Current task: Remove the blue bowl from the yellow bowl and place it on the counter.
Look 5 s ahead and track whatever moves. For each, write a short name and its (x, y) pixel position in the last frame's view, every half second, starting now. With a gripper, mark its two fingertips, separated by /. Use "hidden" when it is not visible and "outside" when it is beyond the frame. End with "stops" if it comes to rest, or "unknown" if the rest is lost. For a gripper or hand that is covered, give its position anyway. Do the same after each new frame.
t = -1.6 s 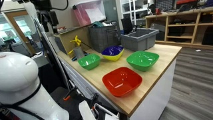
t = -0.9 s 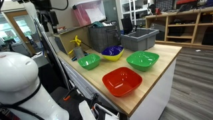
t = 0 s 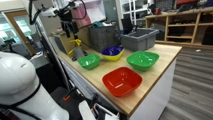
gripper: (77, 39)/(69, 37) (88, 46)/(82, 44) (97, 47)/(91, 46) (104, 47)/(98, 46) (106, 50)/(99, 50) (106, 53)/(100, 53) (105, 54)/(102, 54) (103, 53)/(103, 53) (102, 52)/(102, 52) (100, 52)/(100, 52) (99, 53)/(98, 53)

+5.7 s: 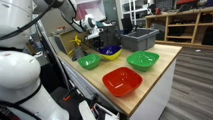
blue bowl: (111, 52) (111, 48) (111, 45) (111, 41) (109, 33) (109, 35) (109, 44) (110, 54) (111, 58) (112, 59) (113, 61)
gripper: (102, 50)/(100, 51) (101, 51)/(101, 51) (101, 47)/(101, 47) (101, 41)/(101, 41) (98, 34)/(98, 34) (96, 34)/(96, 35) (95, 43)/(95, 43) (96, 53)/(96, 53) (98, 58)/(97, 58) (99, 61)/(98, 61) (101, 60)/(101, 60)

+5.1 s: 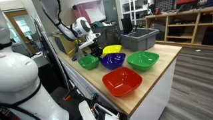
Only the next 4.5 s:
gripper: (101, 60)/(101, 60) (103, 55)/(98, 57) (102, 47)/(94, 49) (103, 43)/(97, 45) (98, 37)/(92, 40) (93, 28)/(88, 31) (89, 23)/(84, 25) (86, 16)/(79, 18) (83, 11)/(77, 13) (81, 6)/(75, 9)

